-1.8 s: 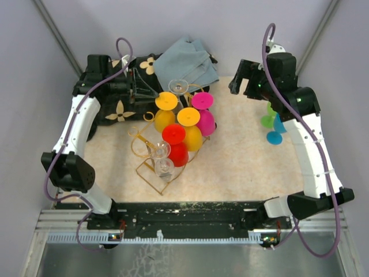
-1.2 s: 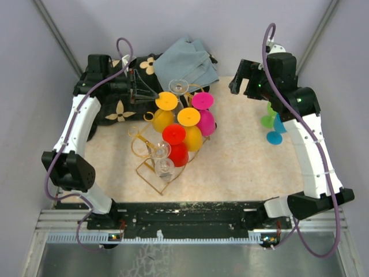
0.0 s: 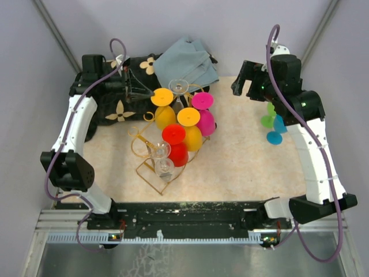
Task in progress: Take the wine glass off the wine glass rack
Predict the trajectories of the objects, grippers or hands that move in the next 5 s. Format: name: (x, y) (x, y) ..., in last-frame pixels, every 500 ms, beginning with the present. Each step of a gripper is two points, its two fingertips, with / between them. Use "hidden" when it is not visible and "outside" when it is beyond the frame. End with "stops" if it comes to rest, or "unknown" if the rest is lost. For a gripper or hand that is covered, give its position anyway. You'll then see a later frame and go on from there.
orange plastic wine glass: (164, 110) (153, 85) (143, 60) (141, 46) (180, 78) (219, 110) (234, 126) (241, 136) (248, 134) (275, 123) (297, 112)
robot's left gripper: (154, 94)/(154, 94) (147, 90)/(147, 90) (112, 57)/(112, 57) (135, 54)/(135, 54) (171, 93)/(171, 93) (198, 137)/(198, 137) (208, 157)/(208, 157) (214, 159)/(214, 159) (226, 134)/(220, 145) (198, 29)/(223, 53) (136, 17)/(176, 37)
robot's right gripper: (233, 86)/(256, 90) (233, 87)/(256, 91) (233, 88)/(257, 92) (234, 73)/(259, 76) (238, 52)/(263, 57) (257, 53)/(282, 49) (243, 107)/(262, 101) (240, 134)/(253, 129) (248, 130)/(248, 130) (297, 93)/(298, 93) (297, 95)/(298, 95)

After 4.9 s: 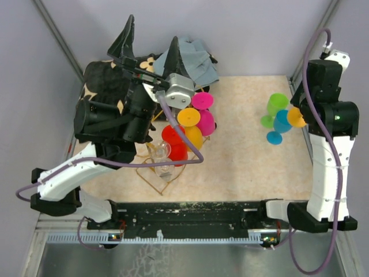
orange plastic wine glass: (300, 113) (277, 108) (258, 105) (255, 109) (254, 111) (256, 110) stops
robot's left gripper: (136, 16)/(176, 36) (139, 21)/(176, 41) (146, 27)/(180, 48) (148, 28)/(180, 49) (150, 30)/(181, 51) (151, 31)/(181, 53) (150, 31)/(181, 53) (139, 3)/(174, 25) (109, 6)/(139, 21) (130, 53)/(142, 51) (155, 78)/(156, 69)
robot's right gripper: (302, 96)/(303, 96) (266, 74)/(267, 75) (251, 93)/(252, 93) (247, 97)/(248, 97) (249, 102)/(249, 102) (250, 102)/(251, 102) (245, 98)/(258, 101) (247, 83)/(267, 88) (264, 76)/(288, 84) (270, 92)/(296, 101) (272, 99)/(298, 108)

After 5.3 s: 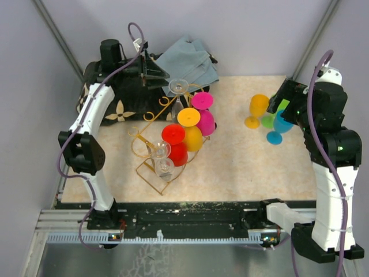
clear champagne flute: (178, 102) (178, 102) (178, 102) (179, 102) (179, 102) (181, 97) (182, 95) (181, 95) (181, 95) (178, 95) (177, 94)
robot's left gripper: (168, 83)/(169, 76) (171, 83)/(171, 78) (172, 84)/(172, 79) (173, 84)/(173, 79) (174, 85)/(174, 81) (174, 84)/(174, 84) (174, 84)/(174, 84) (173, 84)/(173, 84) (171, 83)/(171, 83) (167, 81)/(167, 81) (166, 80)/(166, 80)
robot's right gripper: (272, 100)/(298, 109) (273, 102)/(299, 111) (273, 102)/(299, 111) (273, 102)/(299, 111) (273, 102)/(299, 111) (273, 104)/(299, 113) (273, 106)/(300, 115) (273, 107)/(300, 116) (273, 107)/(300, 116) stops

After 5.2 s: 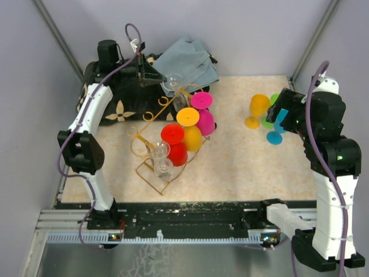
clear champagne flute: (176, 93) (171, 85) (151, 55) (174, 52) (211, 68) (232, 81) (237, 85) (240, 89) (241, 89) (254, 70) (253, 62)
robot's left gripper: (165, 79)/(165, 79) (159, 72)/(159, 72) (143, 51)/(143, 51) (163, 65)/(163, 65) (191, 109)/(191, 109) (208, 122)/(208, 122) (214, 126)/(214, 126) (217, 129)/(217, 129) (219, 125)/(218, 132) (211, 78)/(219, 110) (180, 51)/(201, 86)
robot's right gripper: (270, 109)/(297, 117) (269, 109)/(296, 117) (262, 109)/(288, 116) (253, 91)/(278, 97) (258, 70)/(280, 78) (242, 73)/(252, 82) (240, 63)/(247, 72) (242, 62)/(247, 69) (243, 62)/(247, 68) (259, 43)/(266, 49) (254, 41)/(266, 46)

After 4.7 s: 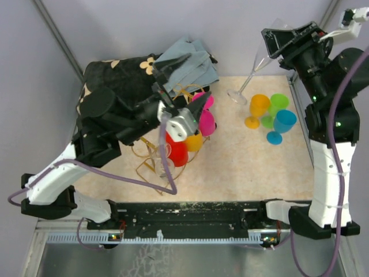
clear champagne flute: (262, 58) (246, 64) (235, 89) hidden hidden hidden hidden hidden (235, 110) stops
robot's left gripper: (193, 56)/(211, 91) (181, 52)/(201, 88) (186, 62)/(202, 97) (190, 70)/(205, 103) (190, 76)/(205, 108) (192, 81)/(206, 111) (194, 84)/(207, 114) (196, 88)/(208, 118) (195, 88)/(208, 117) (180, 72)/(197, 101) (116, 72)/(140, 82)
robot's right gripper: (264, 31)/(275, 36) (245, 43)/(258, 47) (231, 66)/(244, 67) (230, 71)/(242, 73) (231, 82)/(243, 83) (232, 87)/(244, 88) (232, 91)/(244, 92) (229, 94)/(247, 96) (236, 86)/(257, 88) (246, 68)/(270, 71) (247, 63)/(271, 70)

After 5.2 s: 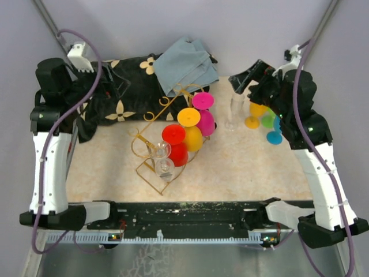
pink plastic wine glass: (204, 115) (204, 115) (204, 115) (204, 115) (205, 113) (206, 111) (208, 110) (210, 115) (221, 112) (236, 82) (214, 55)
robot's left gripper: (110, 81)/(129, 82) (126, 85)/(133, 77) (128, 85)/(133, 76) (129, 85)/(133, 76) (129, 85)/(133, 76) (129, 85)/(133, 76) (129, 85)/(133, 76) (129, 85)/(133, 76) (129, 80)/(132, 71) (128, 58)/(128, 48) (159, 58)/(153, 51)
robot's right gripper: (230, 78)/(249, 87) (213, 88)/(223, 101) (211, 90)/(218, 100) (208, 97)/(213, 104) (209, 99)/(210, 101) (211, 99)/(211, 99) (217, 95)/(217, 95) (218, 101)/(218, 101) (225, 106)/(226, 106) (252, 64)/(252, 65) (232, 41)/(232, 42)

